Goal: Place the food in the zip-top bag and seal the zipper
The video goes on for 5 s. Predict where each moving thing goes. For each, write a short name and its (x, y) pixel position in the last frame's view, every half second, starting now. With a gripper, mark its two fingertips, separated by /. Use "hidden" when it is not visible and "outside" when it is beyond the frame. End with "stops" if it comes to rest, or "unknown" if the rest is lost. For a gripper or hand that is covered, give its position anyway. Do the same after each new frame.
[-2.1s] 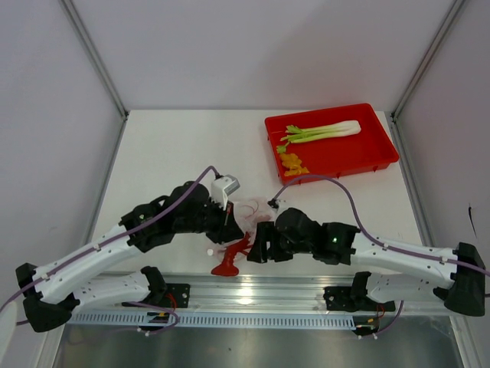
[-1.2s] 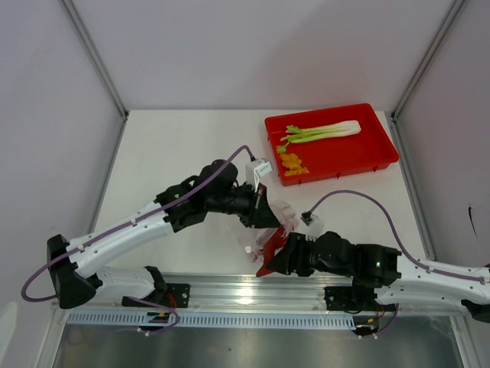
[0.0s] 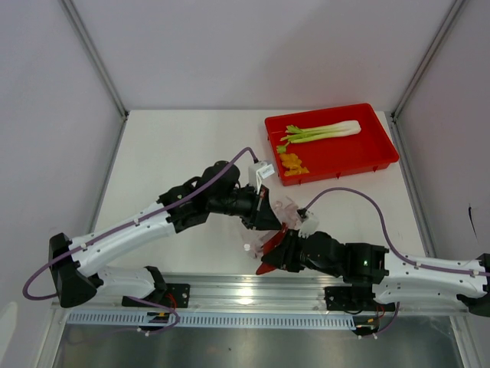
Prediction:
red toy lobster: (276, 238) (283, 240) (284, 240) (281, 240) (278, 240) (277, 237) (280, 231) (284, 228) (286, 230) (284, 241) (281, 233)
clear zip-top bag: (269, 228) (275, 223) (273, 221) (265, 224) (264, 224) (267, 222) (272, 219) (276, 218) (276, 219) (269, 230) (267, 227)
robot's left gripper: (282, 227)/(282, 227) (269, 233)/(269, 233) (271, 224)/(271, 224) (268, 225)/(268, 225) (271, 229)/(271, 229) (270, 233)/(270, 233) (268, 236)/(268, 236) (268, 235)/(268, 235) (261, 222)/(261, 222) (259, 212)/(259, 212) (256, 222)/(256, 222)
robot's right gripper: (263, 258)/(266, 258) (275, 252)/(278, 253) (280, 254)/(283, 255) (281, 253)/(283, 255) (268, 256)/(271, 259) (267, 249)/(270, 251) (276, 237)/(278, 240) (282, 231)/(284, 234) (286, 237)/(288, 240) (286, 251)/(289, 254) (285, 240)/(287, 242)

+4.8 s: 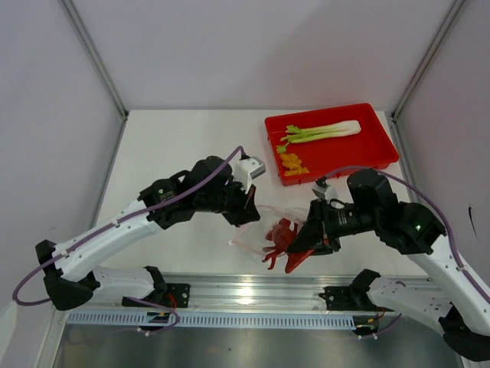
red toy lobster: (284, 240) (278, 225) (276, 216) (277, 212) (276, 217) (278, 206) (282, 208) (285, 210) (267, 234) stops
clear zip-top bag: (268, 232) (265, 222) (265, 217) (268, 210) (268, 209) (268, 209) (273, 211) (277, 219) (265, 242) (262, 238) (262, 234)
robot's left gripper: (259, 217)/(259, 217) (255, 222)/(255, 222) (256, 220)/(256, 220) (253, 215)/(253, 215) (247, 209)/(247, 209) (253, 213)/(253, 213) (265, 208)/(265, 208) (272, 212)/(272, 212) (273, 214)/(273, 214) (263, 215)/(263, 215) (265, 215)/(265, 215)
robot's right gripper: (288, 250)/(290, 252) (280, 226)/(282, 230) (273, 220)/(275, 224) (275, 213)/(277, 217) (280, 222)/(281, 225) (275, 212)/(277, 214) (277, 213)/(280, 216) (280, 212)/(283, 215) (278, 208)/(297, 219) (305, 221)/(315, 224) (284, 227)/(296, 228)

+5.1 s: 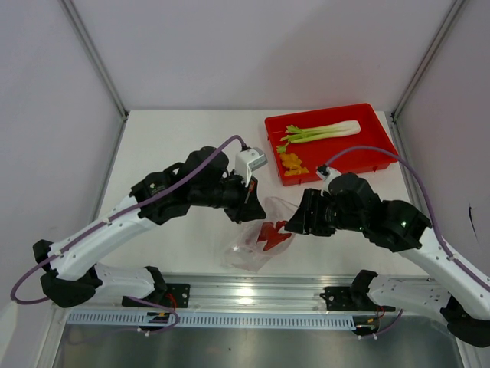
red toy lobster: (266, 236) (263, 234) (239, 221) (226, 216) (233, 229) (230, 218) (231, 217) (231, 214) stops
clear zip-top bag: (262, 235) (257, 234) (237, 219) (228, 215) (235, 226) (236, 213) (237, 212) stops
robot's left gripper: (265, 215)/(265, 215) (263, 213)/(263, 213) (222, 186)/(222, 186) (227, 205)/(227, 205) (246, 212)/(246, 212) (245, 193)/(245, 193) (250, 193)/(250, 193) (254, 192)/(254, 192) stops
robot's right gripper: (286, 227)/(297, 228) (291, 227)/(291, 227) (253, 188)/(253, 188) (260, 206)/(260, 206) (273, 216)/(286, 215) (297, 174)/(320, 178) (305, 141)/(325, 151) (307, 128)/(318, 144) (309, 121)/(318, 138) (315, 133)/(316, 136) (316, 137)/(316, 137)

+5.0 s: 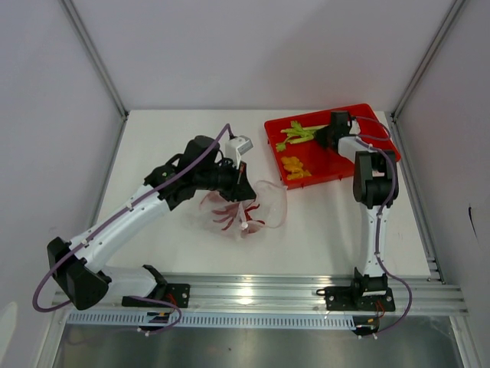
red toy lobster: (232, 212) (231, 214) (226, 207) (223, 207) (222, 209) (222, 209) (220, 209) (219, 211) (218, 213) (218, 219) (214, 226)
clear zip-top bag: (239, 209) (239, 211) (231, 202) (226, 202) (225, 205) (226, 205) (224, 206) (224, 208) (223, 208) (221, 212) (218, 220)
celery stalk: (318, 132) (325, 133) (316, 167) (290, 251) (292, 273) (292, 272) (289, 273) (286, 281) (270, 275) (251, 246) (243, 239)
robot's left gripper: (255, 196)/(255, 196) (253, 197)/(253, 197) (240, 188)/(240, 188) (230, 185)/(230, 185) (230, 190)/(230, 190) (232, 190)/(232, 190) (231, 193)/(231, 193) (231, 196)/(231, 196) (230, 204)/(230, 204) (230, 208)/(230, 208) (231, 214)/(231, 214)
robot's right gripper: (315, 137)/(315, 137) (324, 133)/(324, 133) (323, 160)/(323, 160) (292, 250)/(292, 250) (289, 266)/(303, 265) (280, 268)/(299, 266) (286, 263)/(287, 263) (281, 281)/(281, 281) (263, 278)/(263, 278) (246, 250)/(246, 249) (226, 235)/(226, 236)

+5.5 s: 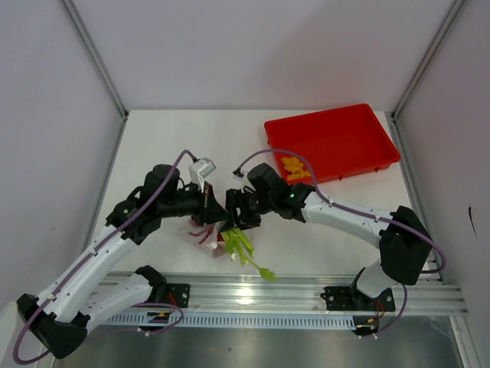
red toy lobster: (211, 232) (211, 232) (214, 231) (214, 231) (212, 233) (208, 237) (207, 239) (204, 242) (204, 243) (206, 242) (212, 233)
clear zip-top bag: (214, 227) (214, 226) (217, 225) (218, 225) (217, 229) (213, 234) (211, 236) (209, 238) (208, 239) (209, 238) (215, 230)
celery stalk: (236, 232) (238, 238) (240, 235) (242, 237) (238, 231) (230, 227) (233, 234) (241, 251) (245, 255) (245, 251) (252, 244)
robot's left gripper: (230, 216)/(230, 216) (232, 217)/(232, 217) (232, 217)/(232, 217) (233, 217)/(233, 217) (235, 222)/(235, 222) (235, 224)/(235, 224) (237, 223)/(237, 223) (235, 233)/(235, 233) (236, 236)/(236, 236) (236, 236)/(236, 236) (245, 222)/(245, 222)
robot's right gripper: (219, 230)/(231, 230) (233, 248)/(247, 244) (239, 257)/(252, 253) (251, 257)/(251, 257) (238, 234)/(239, 233) (235, 227)/(236, 227) (246, 241)/(247, 241) (258, 257)/(270, 252) (249, 261)/(265, 252) (249, 271)/(259, 264) (261, 261)/(262, 260)

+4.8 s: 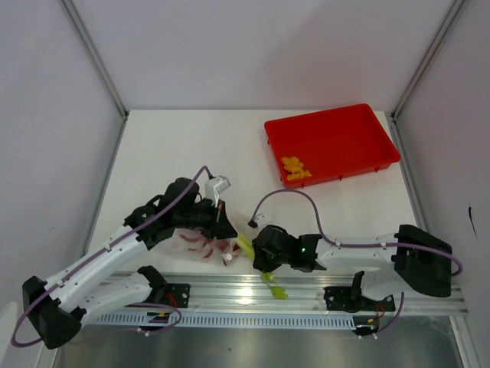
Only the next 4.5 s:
red toy lobster: (207, 241) (218, 225) (215, 228) (208, 231) (200, 233) (196, 233) (196, 242) (197, 249) (204, 248) (217, 246)
clear zip-top bag: (210, 238) (223, 222) (221, 226) (212, 230) (203, 233) (199, 233) (198, 242) (200, 248) (208, 245) (220, 242)
celery stalk: (246, 248) (261, 243) (268, 263) (248, 262) (223, 257) (210, 249) (211, 251) (215, 252) (220, 249) (229, 246)
robot's left gripper: (237, 234)/(237, 234) (259, 208)/(259, 208) (249, 218)/(249, 218) (227, 236)/(227, 236) (222, 243)/(222, 243) (222, 246)/(222, 246) (226, 245)/(226, 245) (231, 246)/(231, 246) (235, 233)/(235, 233) (236, 229)/(236, 229)
robot's right gripper: (256, 264)/(257, 264) (267, 261)/(269, 260) (274, 282)/(276, 281) (254, 285)/(255, 283) (226, 269)/(227, 268) (206, 255)/(208, 254) (211, 258)/(224, 246) (236, 272)/(250, 256) (240, 255)/(256, 240) (271, 231)/(285, 228)

